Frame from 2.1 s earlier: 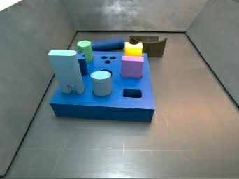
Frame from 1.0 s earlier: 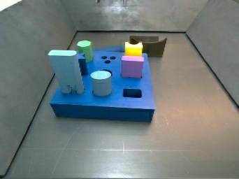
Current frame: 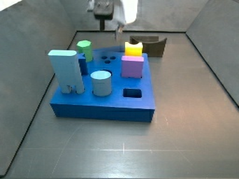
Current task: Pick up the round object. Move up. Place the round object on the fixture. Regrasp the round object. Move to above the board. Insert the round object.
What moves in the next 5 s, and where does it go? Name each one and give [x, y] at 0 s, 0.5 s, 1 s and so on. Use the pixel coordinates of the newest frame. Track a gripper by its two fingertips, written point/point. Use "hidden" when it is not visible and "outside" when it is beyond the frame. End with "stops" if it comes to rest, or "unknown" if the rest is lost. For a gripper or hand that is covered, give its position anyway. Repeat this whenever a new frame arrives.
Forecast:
dark blue cylinder: [108, 52] [108, 52] [108, 52] [108, 52] [108, 52] [108, 51] [107, 41] [107, 27] [106, 10] hidden hidden
gripper: [118, 40]/[104, 32] [117, 54]/[107, 44] [115, 60]/[107, 49] [113, 57]/[109, 52] [113, 57]/[109, 52] [113, 57]/[109, 52] [113, 46]/[109, 41] [113, 32]/[108, 28] [112, 14]/[107, 10] outside outside

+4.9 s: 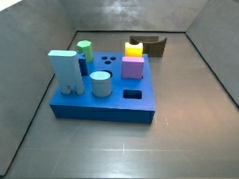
dark blue cylinder: hidden hidden hidden [127, 0] [135, 0] [144, 1] [150, 3] [150, 21] [150, 30] [149, 35] [149, 35]
gripper: outside outside outside outside [142, 3]/[130, 4] [152, 4]/[140, 5] [158, 7]/[146, 8] [155, 28]/[145, 28] [154, 41]/[144, 41] [160, 41]/[138, 40] [164, 27]/[141, 27]

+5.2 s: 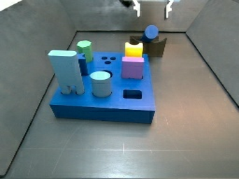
gripper: [166, 19]/[141, 19] [171, 8]/[145, 7] outside outside outside outside outside outside outside [166, 19]/[141, 19] [163, 36]/[139, 36]

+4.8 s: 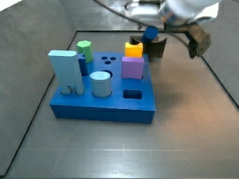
dark blue cylinder: [149, 35] [152, 30] [155, 20] [159, 3] [161, 0] hidden hidden [130, 0] [121, 2] [120, 13] [112, 23]
gripper: [164, 31]/[140, 31] [158, 35]/[147, 35] [164, 17]/[153, 17] outside outside outside outside outside outside outside [124, 3]/[106, 1]

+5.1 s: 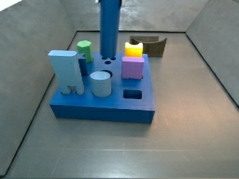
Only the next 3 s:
dark blue cylinder: [109, 25] [106, 36] [106, 41] [107, 45] [105, 45] [104, 45] [102, 50]
gripper: [122, 6]/[103, 4] [116, 27]/[99, 25] [117, 27]/[99, 25] [117, 33]/[100, 32] [115, 33]/[98, 32] [114, 33]/[98, 32] [111, 39]/[94, 37]

